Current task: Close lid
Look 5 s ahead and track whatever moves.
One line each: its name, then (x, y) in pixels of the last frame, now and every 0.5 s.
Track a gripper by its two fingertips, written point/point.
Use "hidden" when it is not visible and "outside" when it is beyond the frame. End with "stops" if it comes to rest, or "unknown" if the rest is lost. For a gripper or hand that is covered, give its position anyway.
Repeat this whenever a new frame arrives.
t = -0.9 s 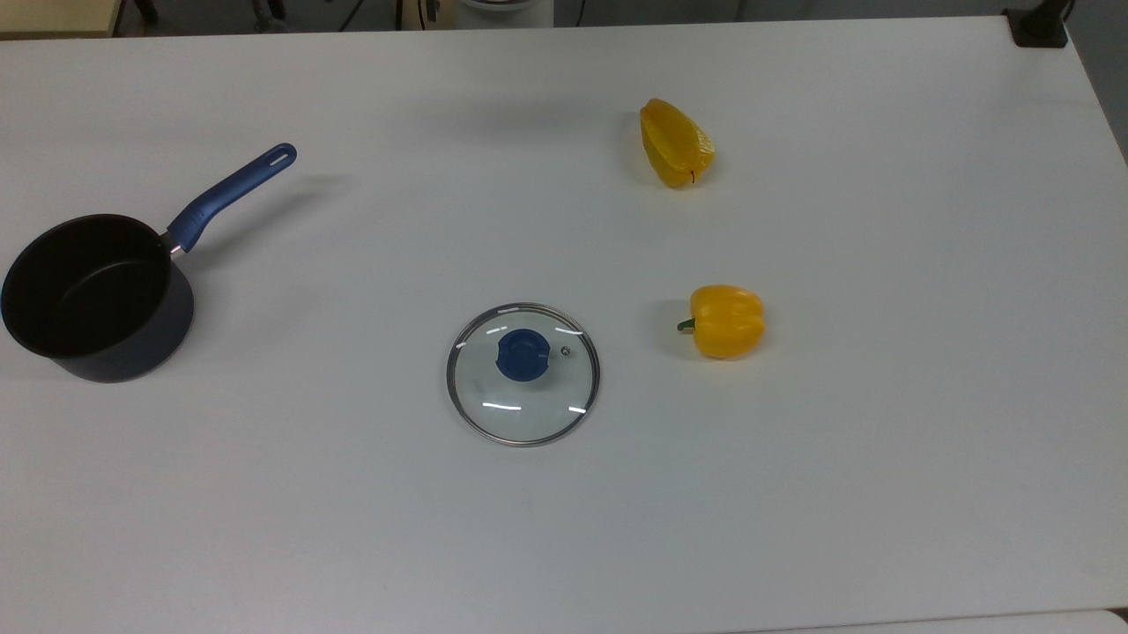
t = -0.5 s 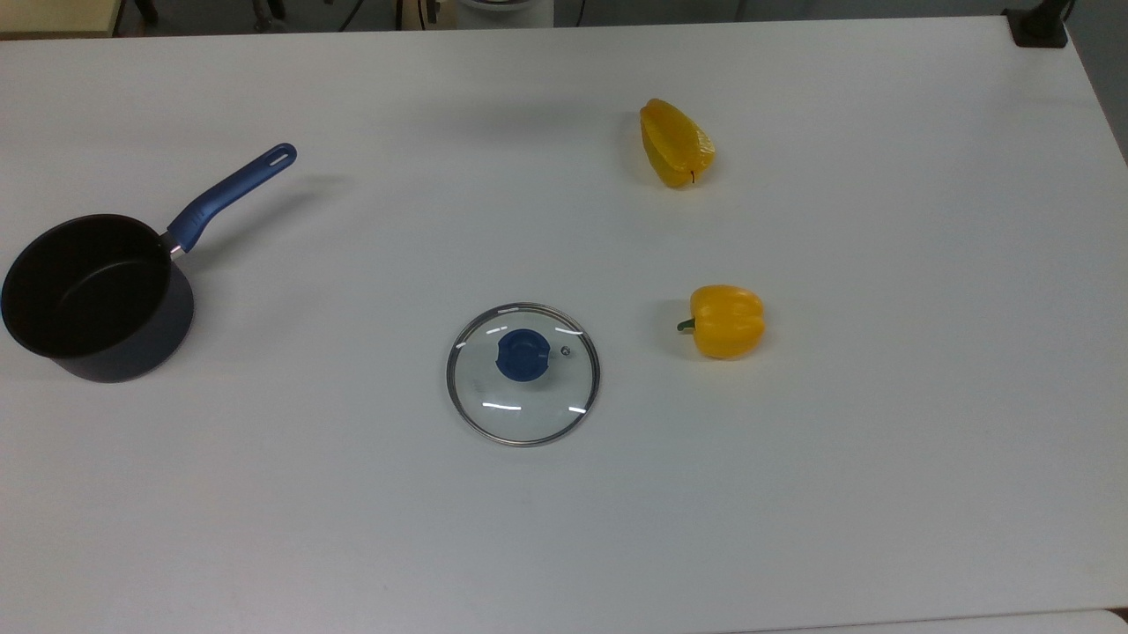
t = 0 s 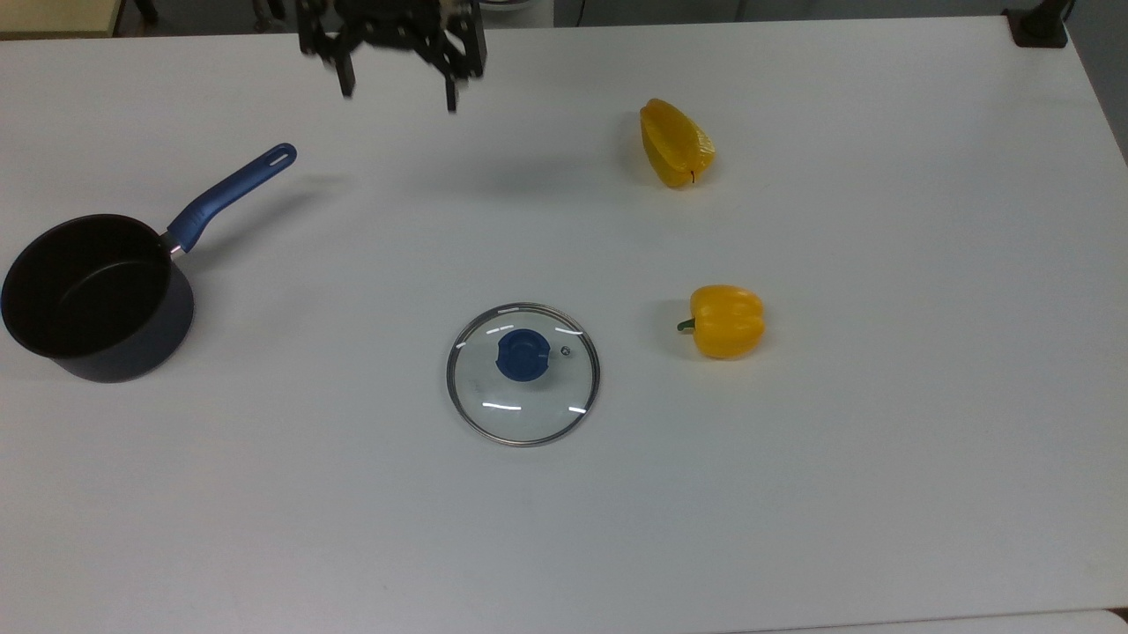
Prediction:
glass lid with blue knob: (524, 373) (524, 373) (524, 373) (524, 373) (516, 373) (513, 375) (480, 330) (330, 277) (142, 231) (78, 238) (63, 256)
gripper: (354, 94)/(447, 107) (408, 223)/(497, 230) (451, 316)/(534, 322) (474, 349)/(554, 356) (486, 356)/(543, 360) (489, 357)/(540, 361) (457, 314)/(511, 323) (302, 242)/(360, 261) (97, 189)/(155, 212) (24, 191)/(76, 210) (23, 230)/(73, 249)

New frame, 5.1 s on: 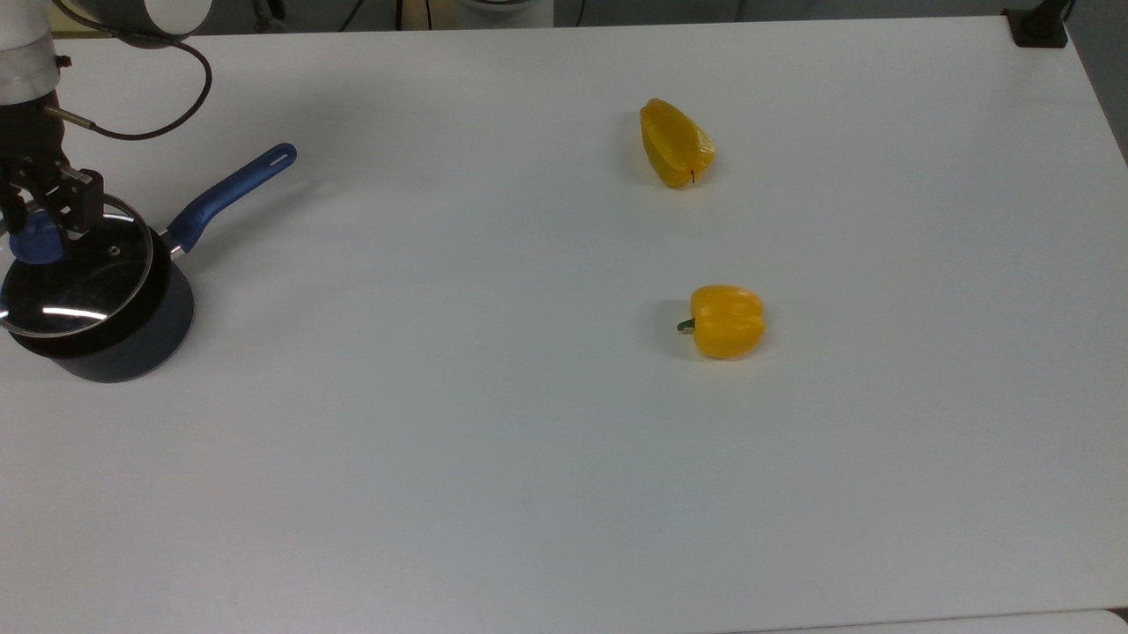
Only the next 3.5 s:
glass lid with blue knob: (64, 262) (70, 268) (79, 276) stops
gripper: (24, 231)/(74, 251) (31, 236)/(80, 255) (44, 245)/(91, 263) (41, 252)/(88, 271) (41, 253)/(87, 273) (41, 253)/(91, 273) (31, 241)/(104, 271) (49, 178)/(132, 204)

